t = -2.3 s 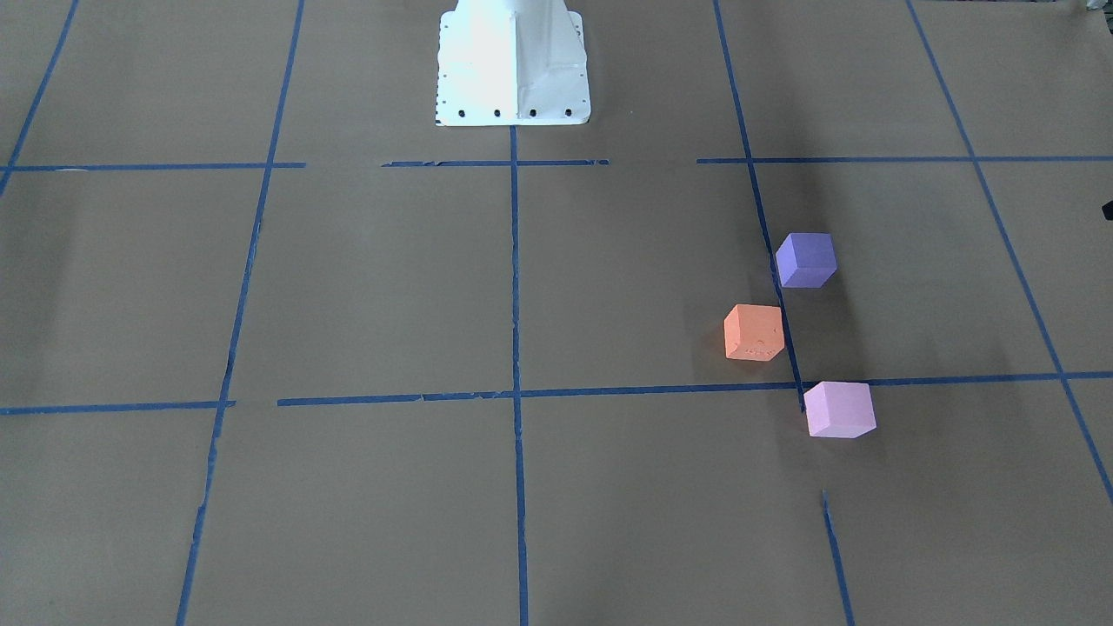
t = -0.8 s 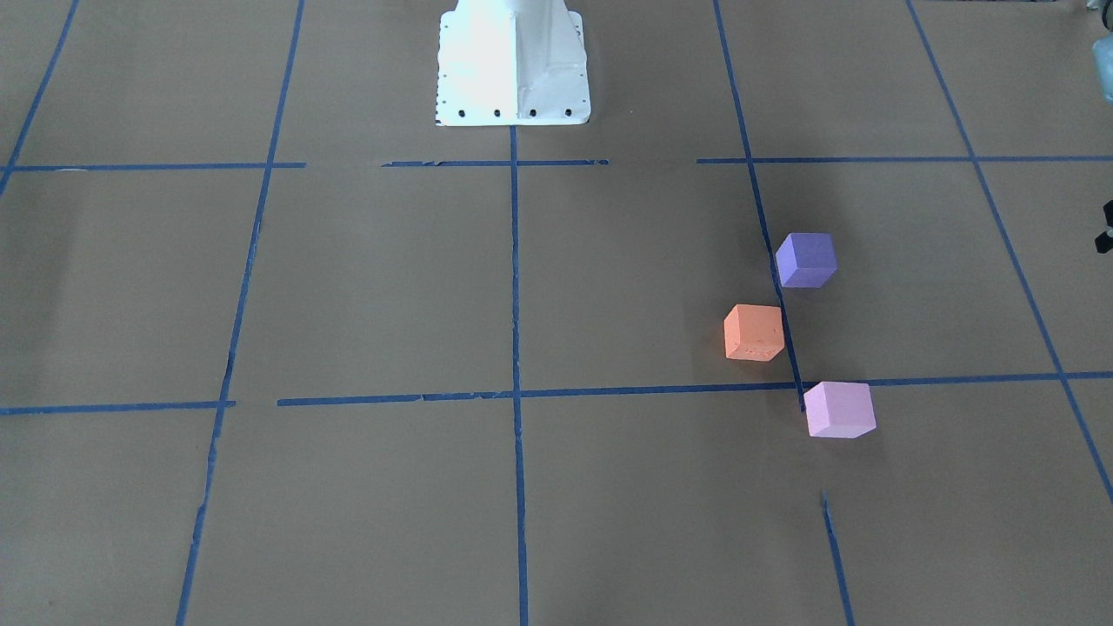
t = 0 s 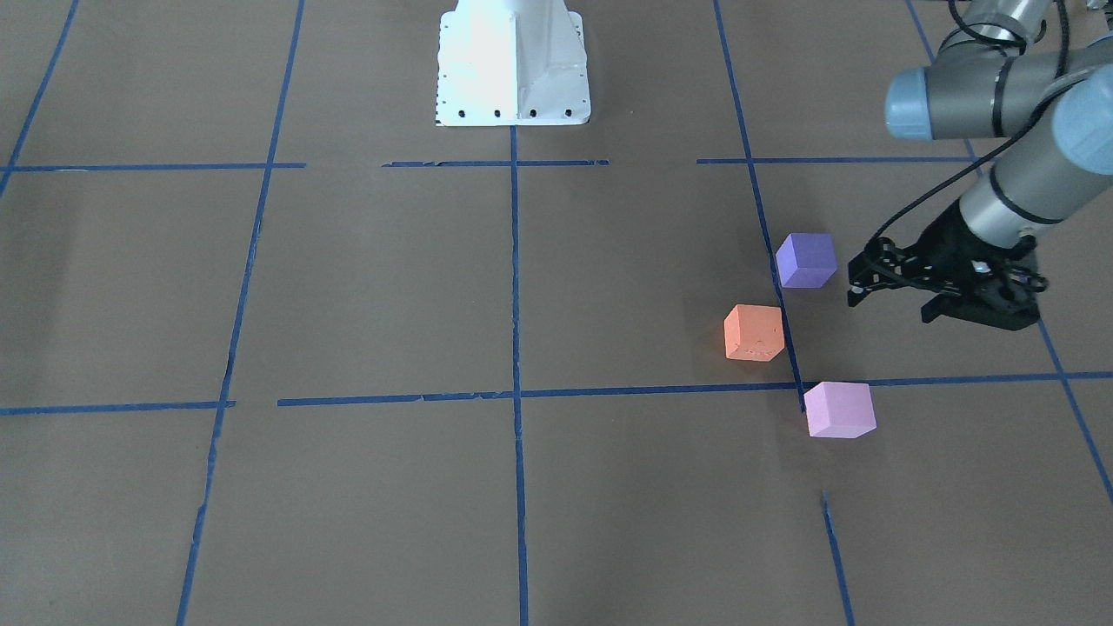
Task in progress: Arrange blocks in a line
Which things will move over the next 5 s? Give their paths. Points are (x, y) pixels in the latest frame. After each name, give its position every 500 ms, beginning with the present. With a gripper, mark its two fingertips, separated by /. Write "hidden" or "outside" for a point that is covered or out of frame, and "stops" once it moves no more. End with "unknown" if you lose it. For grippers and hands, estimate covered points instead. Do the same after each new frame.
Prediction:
orange cube: (753, 332) (753, 332) (753, 332) (753, 332) (753, 332) (752, 334) (765, 335) (790, 332) (820, 327) (849, 323) (840, 327)
robot's left gripper: (921, 318)/(853, 302) (830, 325)/(766, 311) (799, 329)/(737, 321) (795, 334)/(735, 329) (783, 336)/(725, 330) (770, 339)/(725, 334) (780, 340)/(743, 336) (852, 317)/(814, 315) (880, 312)/(842, 310) (874, 324)/(838, 322) (853, 332)/(818, 329)

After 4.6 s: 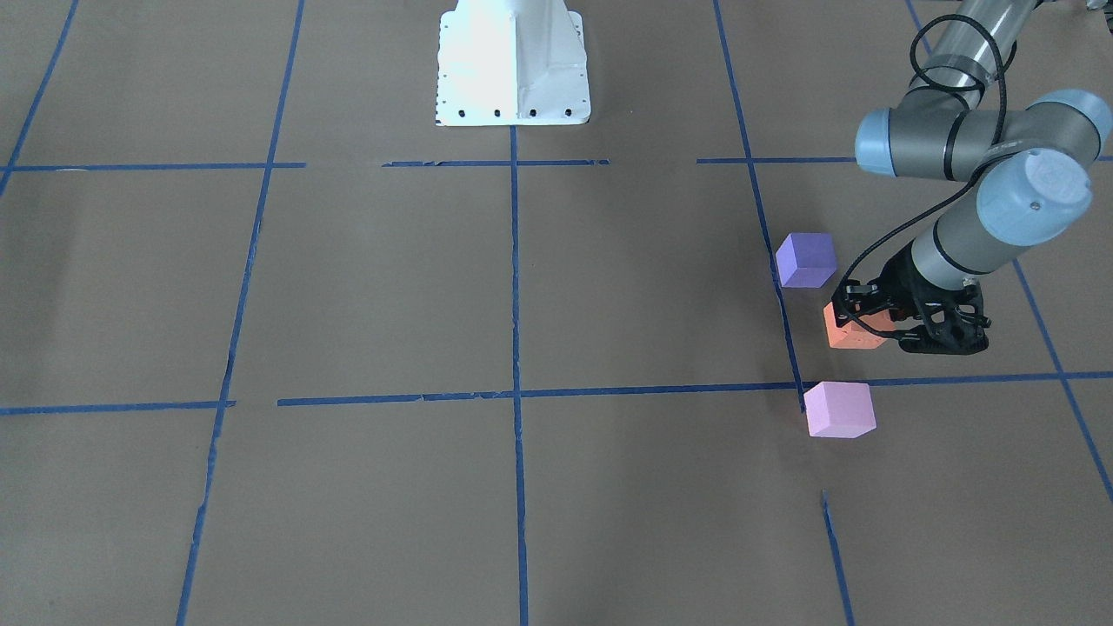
orange cube: (856, 322) (835, 328) (831, 328) stops
robot's left gripper: (870, 327)/(834, 325) (848, 333)/(814, 329) (842, 333)/(808, 329) (840, 333)/(806, 329) (841, 333)/(800, 328) (850, 332)/(793, 325) (849, 328)/(792, 324) (866, 314)/(805, 311) (996, 308)/(928, 306) outside/(1060, 268) outside/(1064, 232)

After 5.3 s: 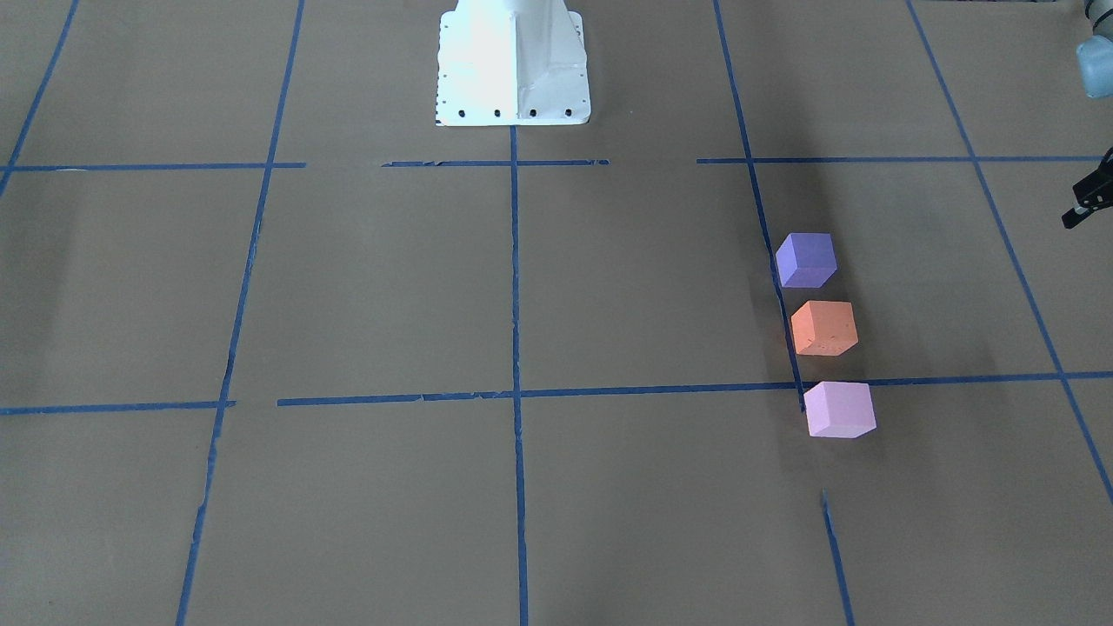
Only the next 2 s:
robot's left gripper: outside/(1070, 225) outside/(1102, 217) outside outside outside

